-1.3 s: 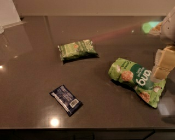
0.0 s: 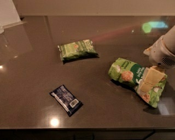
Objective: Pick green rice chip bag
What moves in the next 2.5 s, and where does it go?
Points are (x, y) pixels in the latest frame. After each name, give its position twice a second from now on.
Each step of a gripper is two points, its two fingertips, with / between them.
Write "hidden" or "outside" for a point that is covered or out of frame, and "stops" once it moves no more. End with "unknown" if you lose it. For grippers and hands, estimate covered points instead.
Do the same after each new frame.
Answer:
green rice chip bag: (139, 81) (139, 81) (138, 81) (138, 77) (137, 66) (137, 55)
robot gripper: (140, 93)/(144, 52) (135, 96)/(141, 59) (132, 93)/(137, 66) (130, 85)/(134, 67) (130, 73)/(133, 57) (131, 60)/(132, 47)

